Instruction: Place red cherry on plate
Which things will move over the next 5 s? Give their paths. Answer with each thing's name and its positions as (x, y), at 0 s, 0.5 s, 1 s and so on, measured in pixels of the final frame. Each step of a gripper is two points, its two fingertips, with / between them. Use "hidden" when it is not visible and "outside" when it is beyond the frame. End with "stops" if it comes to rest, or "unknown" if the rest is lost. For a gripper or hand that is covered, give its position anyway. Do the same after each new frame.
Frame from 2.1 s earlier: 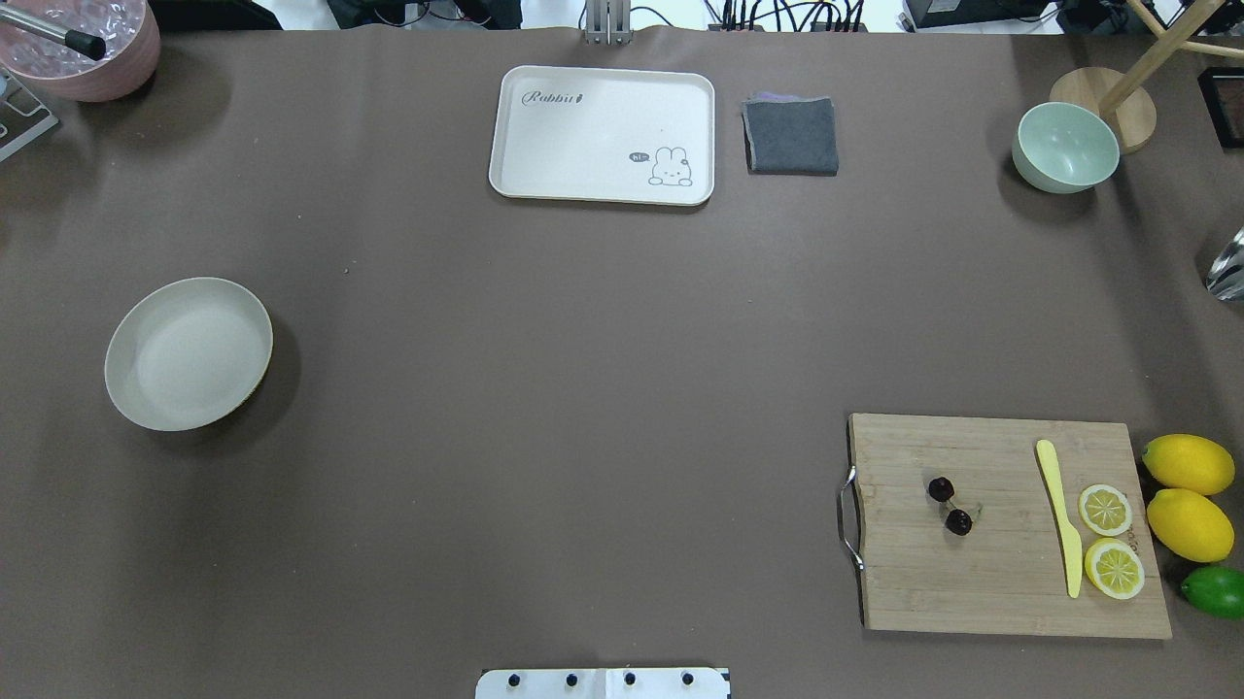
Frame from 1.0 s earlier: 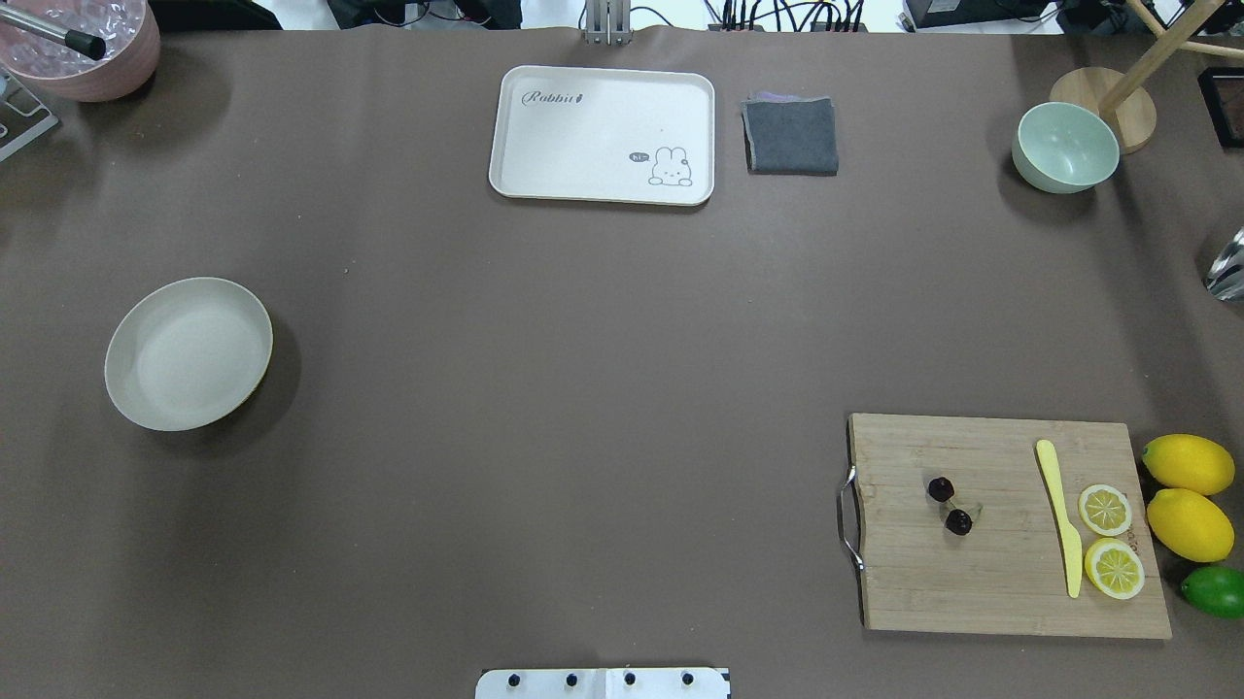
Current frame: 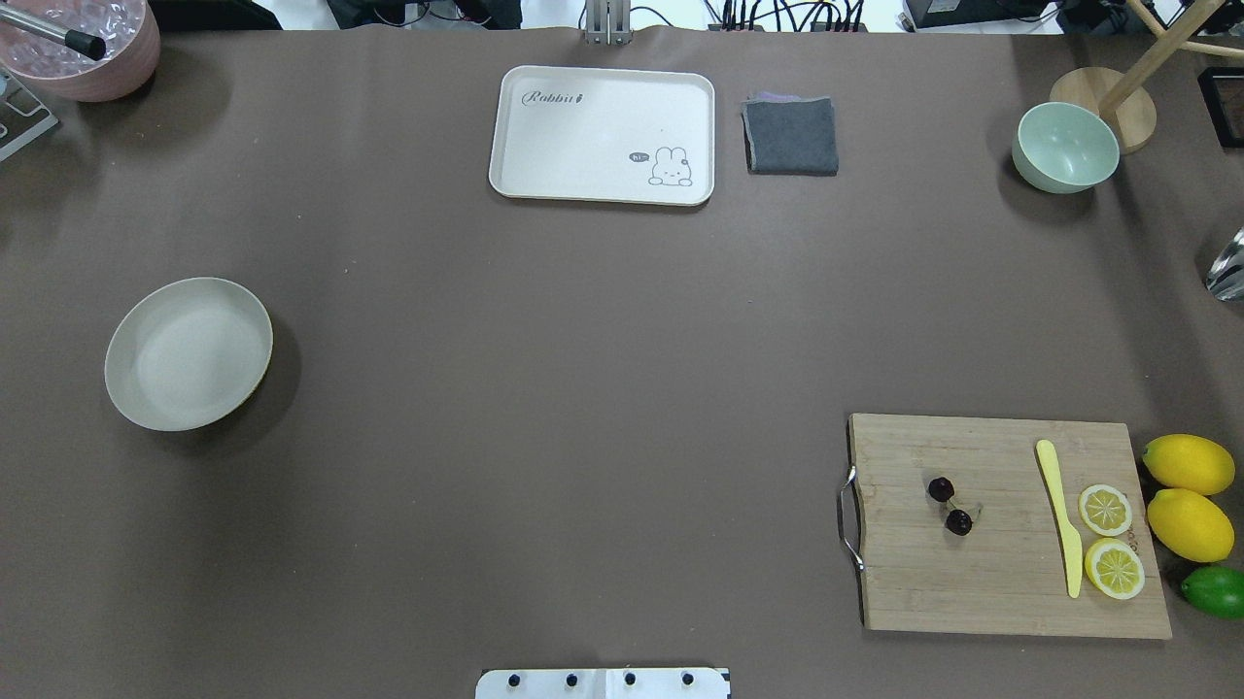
round cream plate: (189, 353) (189, 353) (189, 353) (189, 353) (189, 353) (189, 353) (189, 353) (186, 358) (230, 321) (339, 279) (497, 269)
robot's left gripper: outside (5, 273)/(46, 279) (50, 283)/(93, 291) (83, 301)/(126, 311) (98, 312)/(140, 321) (108, 328)/(143, 337) (116, 338)/(126, 341) (117, 336)/(118, 337) (154, 318)/(155, 318) (263, 249)/(264, 249) (413, 264)/(416, 264)

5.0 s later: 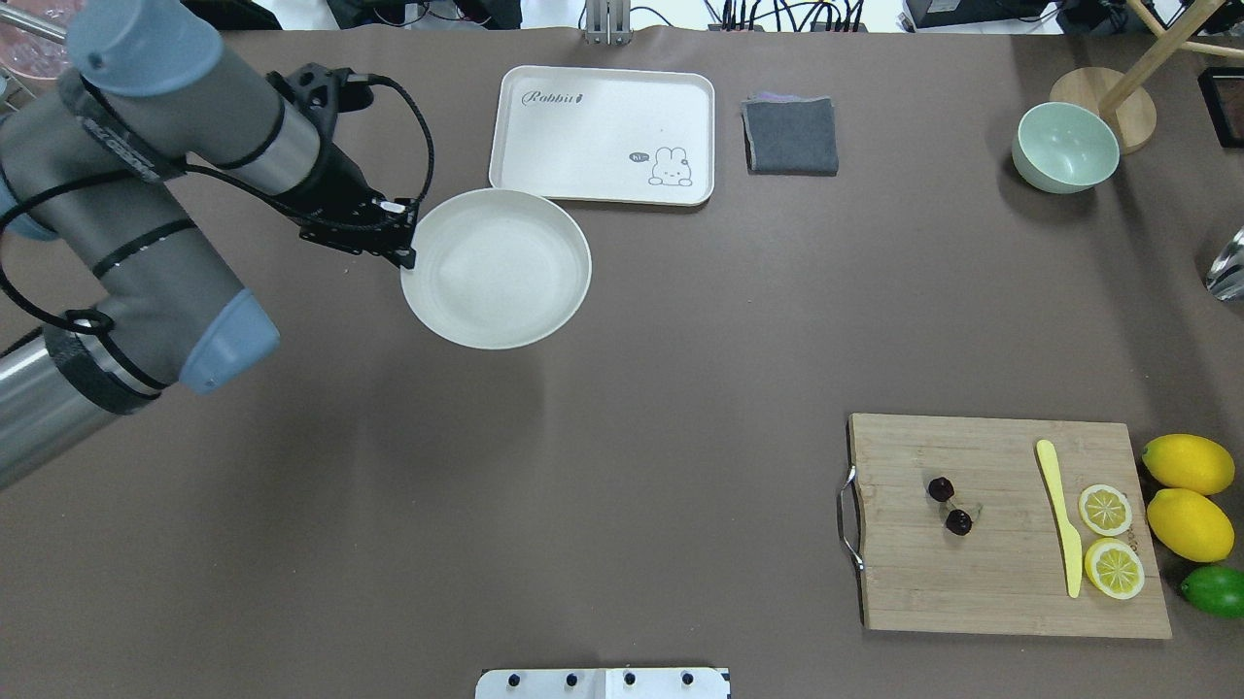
round cream plate: (496, 268) (537, 308) (575, 346) stops
robot's left gripper: (410, 262)/(412, 262) (479, 322)/(481, 322) (494, 339)/(496, 339) (479, 337)/(511, 336) (380, 281)/(446, 277) (197, 201)/(259, 192) (67, 193)/(125, 184) (34, 207)/(85, 200) outside outside outside
robot's right gripper: outside outside outside outside outside outside outside outside outside outside (1235, 227)/outside

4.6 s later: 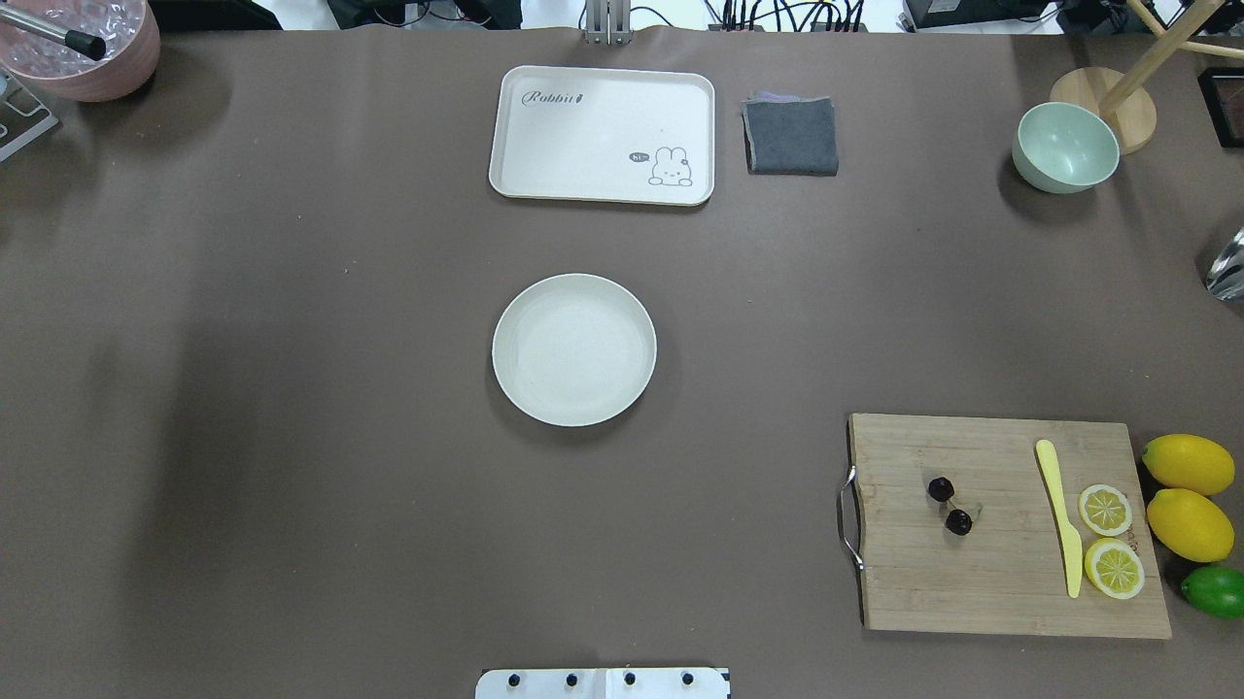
robot's left gripper: outside outside outside outside outside/(18, 186) outside/(37, 171) (9, 170)/(52, 167) stops
robot's right gripper: outside (1227, 231)/outside (1151, 237)/outside (1127, 252)/(1233, 261) (1077, 326)/(1184, 333) (1050, 391)/(1152, 396) (1001, 421)/(1095, 423) (970, 457)/(1062, 457) (944, 483)/(1028, 485) (944, 491)/(1022, 493) (940, 499)/(1008, 501)

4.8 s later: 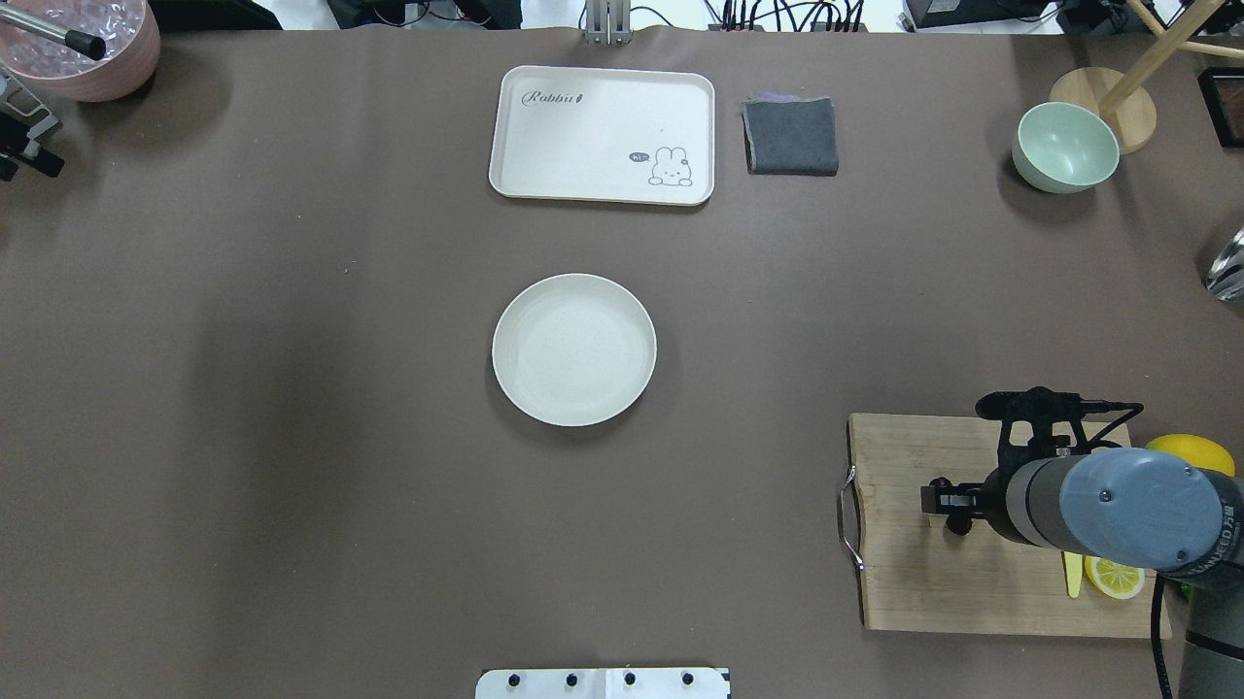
pair of dark red cherries: (951, 507) (952, 506) (954, 505) (962, 495) (977, 477) (991, 457) (971, 363) (905, 313) (753, 343) hidden hidden
robot's right gripper: (940, 497)/(1013, 499) (947, 502)/(991, 504) (947, 507)/(980, 508) (951, 511)/(973, 512) (956, 509)/(968, 510) (996, 458)/(1010, 459) (1012, 348)/(1028, 350) (918, 303)/(934, 305) (755, 337)/(770, 338) (634, 353)/(646, 354) (583, 334)/(594, 335)

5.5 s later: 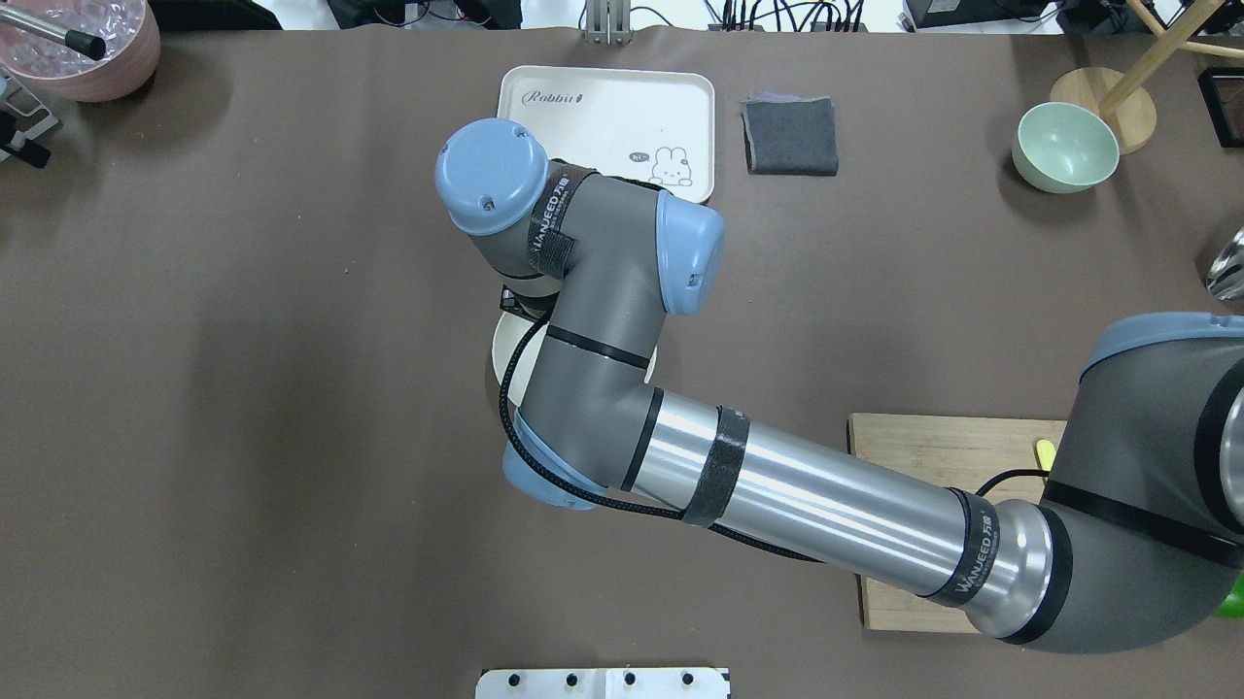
robot's left gripper: outside/(42, 160) outside/(42, 159) outside/(42, 159) outside/(43, 159) outside/(43, 156) outside/(39, 157) outside/(31, 167) outside outside stops
robot's right gripper: (579, 328)/(590, 328) (578, 351)/(588, 351) (550, 354)/(604, 357) (575, 323)/(657, 330) (777, 260)/(873, 265) (998, 235)/(1094, 223) (1182, 235)/outside outside outside outside outside

